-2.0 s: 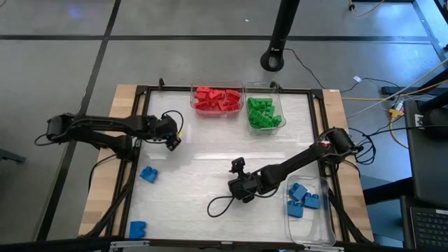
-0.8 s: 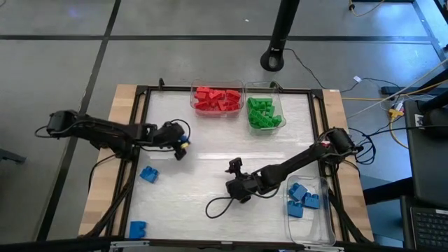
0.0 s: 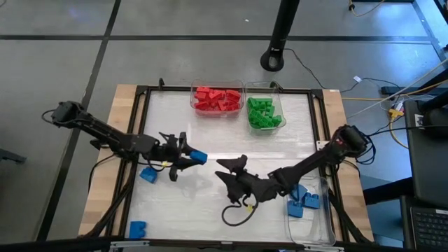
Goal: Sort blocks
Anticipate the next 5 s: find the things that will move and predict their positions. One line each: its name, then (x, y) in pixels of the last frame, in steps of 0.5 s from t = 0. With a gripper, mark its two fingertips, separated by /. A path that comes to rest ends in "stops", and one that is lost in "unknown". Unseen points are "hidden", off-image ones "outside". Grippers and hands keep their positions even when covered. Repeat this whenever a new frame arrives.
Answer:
blue block: (199, 157) (200, 158) (204, 161) (211, 164) (218, 166) (249, 192) (277, 194) (298, 192) (297, 194) hidden (300, 194)
robot's left gripper: (203, 155)/(202, 161) (203, 157)/(201, 163) (215, 161)/(214, 168) (216, 161)/(214, 168) (217, 157)/(215, 169) (216, 160)/(215, 171) (215, 161)/(214, 171) (215, 161)/(214, 172) (215, 161)/(214, 172) (211, 162)/(210, 172) (196, 163)/(196, 172)
robot's right gripper: (216, 172)/(218, 161) (206, 168)/(208, 156) (205, 166)/(207, 155) (205, 163)/(206, 159) (211, 166)/(212, 162) (240, 190)/(241, 185) (276, 198)/(274, 190) (299, 194)/(299, 186) (307, 203)/(307, 188) (268, 187)/(269, 170) (239, 185)/(236, 172)

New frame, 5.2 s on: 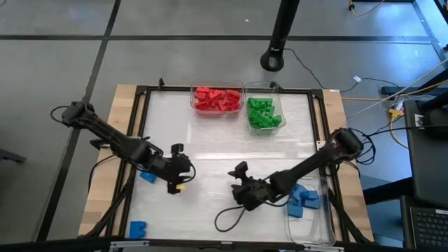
blue studded block: (149, 174) (149, 174) hidden hidden hidden hidden hidden hidden hidden hidden (171, 186)
robot's left gripper: (194, 166)/(193, 176) (178, 169)/(178, 180) (157, 167)/(159, 179) (147, 168)/(149, 180) (150, 173)/(150, 184) (163, 180)/(163, 192) (168, 182)/(167, 194) (169, 183)/(165, 194) (172, 184)/(168, 195) (175, 184)/(172, 196) (175, 193)/(173, 204)
robot's right gripper: (232, 185)/(229, 173) (227, 189)/(222, 178) stops

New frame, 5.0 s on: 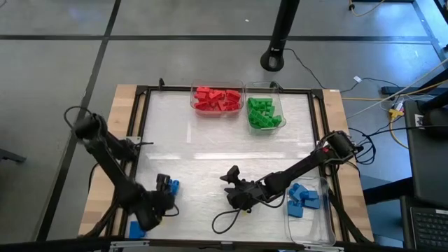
blue studded block: (171, 186) (171, 185) (171, 185) (174, 185) (178, 188) (190, 186) (202, 185) (209, 183) (216, 182) (228, 182) (263, 187)
robot's left gripper: (175, 193)/(173, 204) (174, 183)/(173, 192) (176, 183)/(175, 192) (178, 181)/(178, 184) (181, 185)/(181, 185) (191, 183)/(191, 183) (202, 181)/(202, 181) (207, 181)/(207, 181) (206, 182)/(207, 186) (188, 177)/(189, 187) (179, 171)/(180, 179)
robot's right gripper: (224, 188)/(220, 178) (225, 189)/(220, 178) (224, 189)/(220, 178) (224, 189)/(220, 178) (224, 192)/(220, 180) (211, 192)/(209, 179) (202, 195)/(200, 180) (200, 193)/(199, 182) (200, 191)/(199, 184) (221, 182)/(220, 176) (270, 179)/(269, 173)

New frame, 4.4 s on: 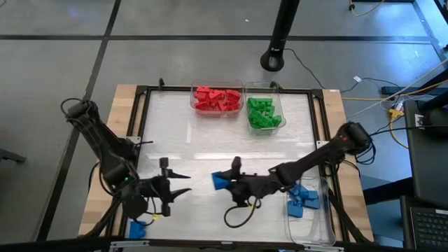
blue studded block: (221, 181) (256, 186) (291, 191) (296, 191) hidden hidden (311, 196) stops
robot's left gripper: (192, 178)/(193, 188) (179, 171)/(181, 180) (179, 170)/(180, 178) (178, 169)/(180, 178) (182, 171)/(183, 179) (165, 203)/(165, 211) (140, 231)/(143, 238) (137, 228)/(141, 234) (158, 202)/(160, 209) (170, 194)/(170, 202) (171, 189)/(171, 197)
robot's right gripper: (214, 184)/(213, 177) (260, 178)/(259, 171) (297, 193)/(296, 185) (309, 197)/(310, 184) (279, 194)/(279, 179) (238, 200)/(234, 189) (231, 195)/(226, 185) stops

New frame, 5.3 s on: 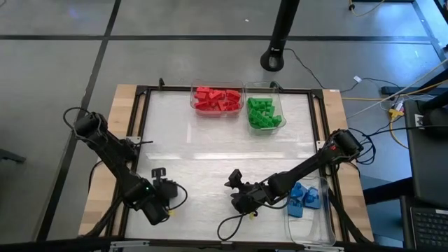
robot's left gripper: (172, 188)/(172, 196) (173, 198)/(170, 205) (178, 194)/(173, 200) (167, 192)/(165, 200) (167, 199)/(167, 207) (167, 191)/(169, 203) (165, 185)/(171, 202) (165, 185)/(172, 202) (163, 184)/(170, 200) (164, 185)/(170, 201) (166, 187)/(170, 200)

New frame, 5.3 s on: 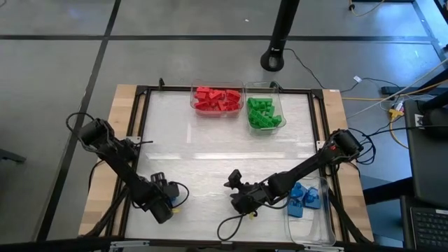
blue studded block: (169, 201) (185, 199) (194, 195) (202, 191) (203, 189) (222, 183) (270, 176) (296, 190) (300, 210) (314, 227) (314, 227)
robot's left gripper: (168, 189)/(170, 201) (186, 194)/(185, 208) (199, 191)/(196, 205) (207, 186)/(205, 199) (209, 184)/(206, 197) (204, 176)/(200, 193) (195, 165)/(193, 182) (194, 165)/(193, 182) (194, 165)/(193, 181) (198, 159)/(197, 170) (203, 149)/(203, 149)
robot's right gripper: (230, 195)/(225, 185) (215, 200)/(210, 193) (209, 196)/(204, 189) (205, 194)/(200, 186) (202, 191)/(200, 188) (213, 186)/(211, 182) (265, 178)/(263, 171) (300, 198)/(299, 190) (310, 207)/(311, 192) (274, 170)/(272, 156) (252, 142)/(252, 141)

